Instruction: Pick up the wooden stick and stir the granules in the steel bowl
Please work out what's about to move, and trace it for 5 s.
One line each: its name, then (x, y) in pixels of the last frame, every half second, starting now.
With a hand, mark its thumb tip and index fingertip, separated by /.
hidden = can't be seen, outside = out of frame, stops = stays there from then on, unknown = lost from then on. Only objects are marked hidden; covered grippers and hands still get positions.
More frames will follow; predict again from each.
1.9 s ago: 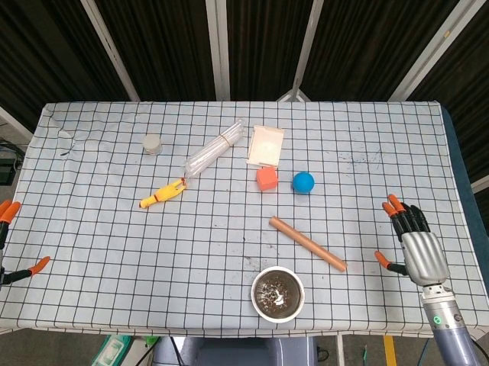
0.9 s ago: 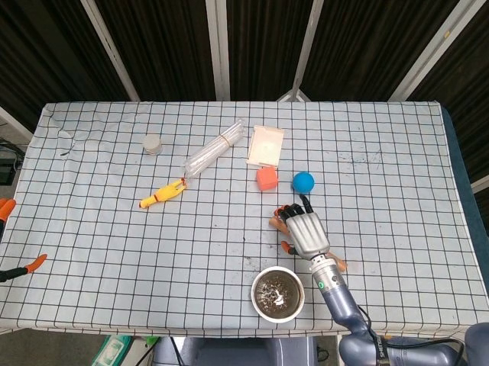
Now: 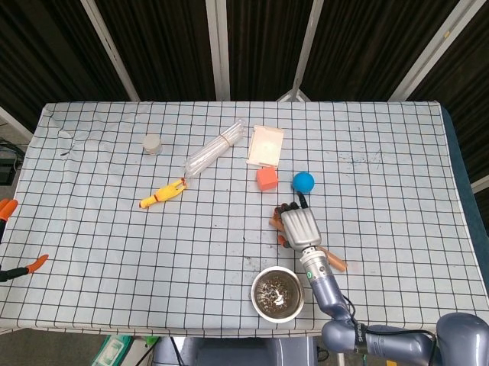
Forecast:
wooden stick: (308, 243) (308, 243) (309, 243) (310, 236) (312, 232) (311, 233) (307, 235) (309, 229) (308, 224) (310, 217) (314, 210)
right hand: (279, 236)/(275, 215) (280, 235)/(277, 216) (283, 234)/(279, 216) (283, 232)/(280, 217) (284, 230)/(281, 219) (284, 231)/(281, 220) (281, 231)/(279, 219) (287, 225)/(285, 213) (292, 217)/(293, 204) (301, 207)/(305, 193) (313, 200)/(318, 185)

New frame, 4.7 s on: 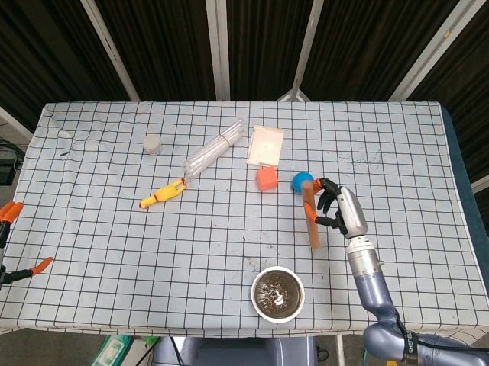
wooden stick: (311, 214) (316, 207) (327, 208) (313, 237) (302, 257) (294, 266) (290, 272) (288, 275) (286, 279) stops
right hand: (305, 203)/(310, 189) (319, 197)/(322, 182) (329, 200)/(332, 182) (317, 230)/(314, 214) (308, 253)/(301, 238) (300, 265)/(293, 249) (294, 272)/(289, 256) (292, 277)/(286, 261) (289, 282)/(283, 266) (286, 286)/(281, 271) (287, 286)/(282, 270)

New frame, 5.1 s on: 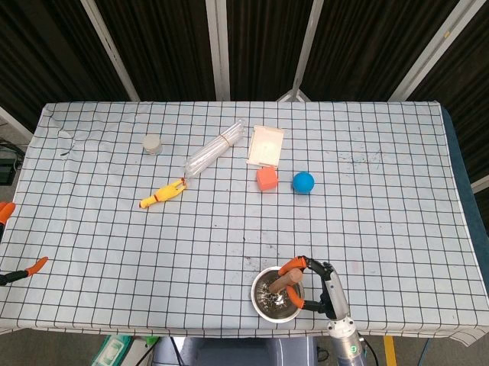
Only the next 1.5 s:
wooden stick: (285, 281) (284, 284) (292, 276) (303, 263)
right hand: (287, 286)/(282, 270) (284, 289)/(280, 274) (291, 281)/(286, 266) (300, 270)/(296, 255)

